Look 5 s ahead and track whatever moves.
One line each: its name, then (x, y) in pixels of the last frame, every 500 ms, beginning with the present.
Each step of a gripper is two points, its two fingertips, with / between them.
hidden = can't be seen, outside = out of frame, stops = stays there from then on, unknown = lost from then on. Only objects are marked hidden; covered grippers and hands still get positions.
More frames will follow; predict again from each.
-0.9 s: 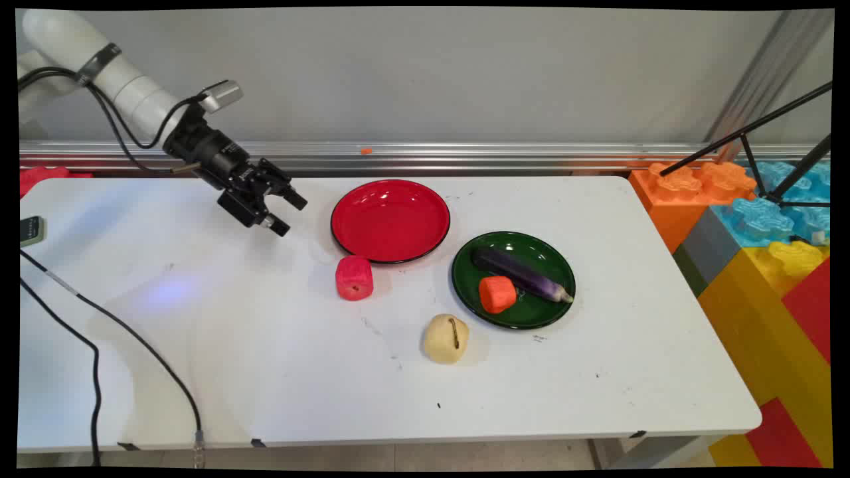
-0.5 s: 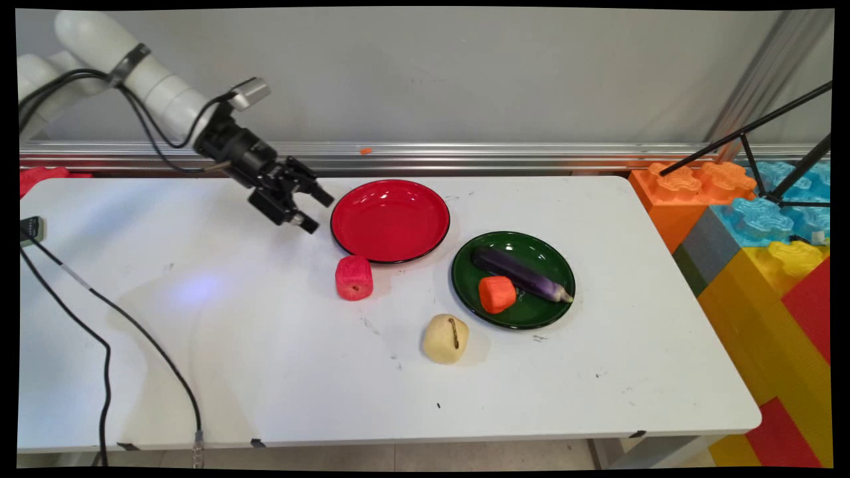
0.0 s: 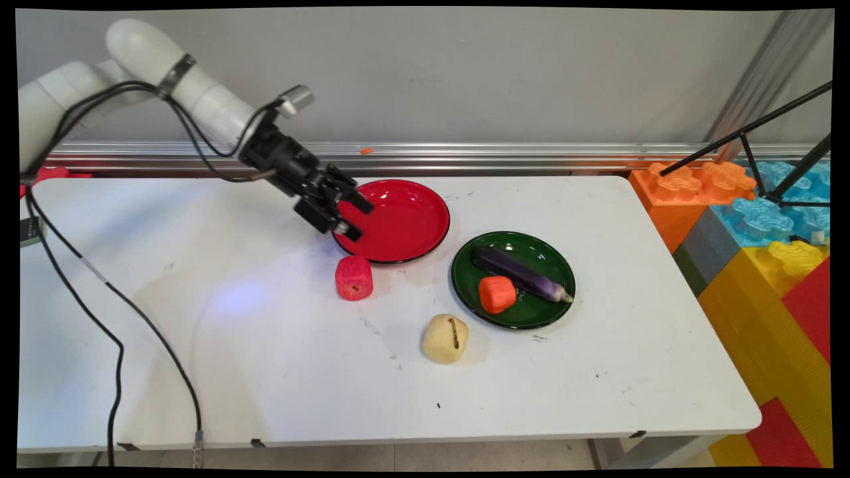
orange carrot chunk: (497, 293) (497, 293) (497, 293) (497, 293) (497, 293) (497, 293) (497, 293) (498, 296) (498, 287) (499, 269) (473, 259)
black two-finger gripper: (357, 236)/(371, 210) (401, 258)/(408, 231) (437, 279)/(438, 252) (465, 287)/(464, 262) (486, 287)/(487, 263) (493, 293)/(495, 269) (501, 299)/(503, 275) (503, 304)/(503, 281) (502, 293)/(502, 272) (500, 274)/(501, 253) (471, 264)/(474, 242)

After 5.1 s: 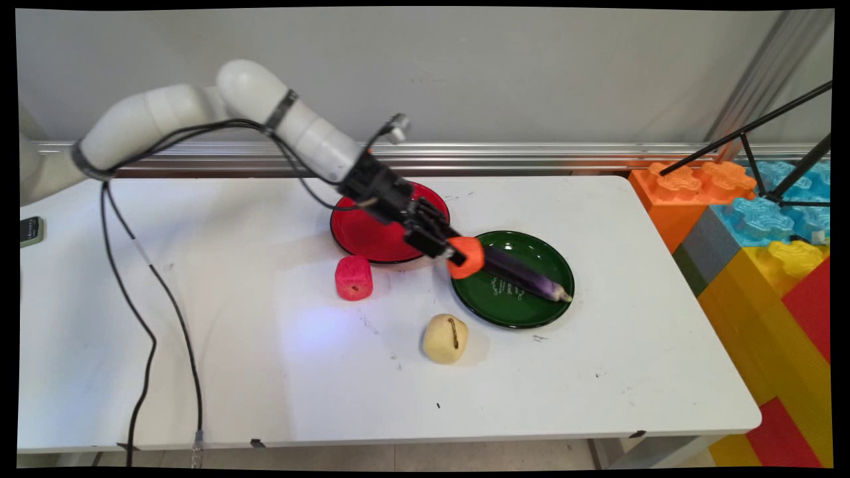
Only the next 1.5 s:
orange carrot chunk: (465, 258) (403, 271) (368, 296) (382, 307)
black two-finger gripper: (462, 262)/(465, 240) (397, 275)/(403, 253) (363, 301)/(372, 278) (376, 312)/(386, 289)

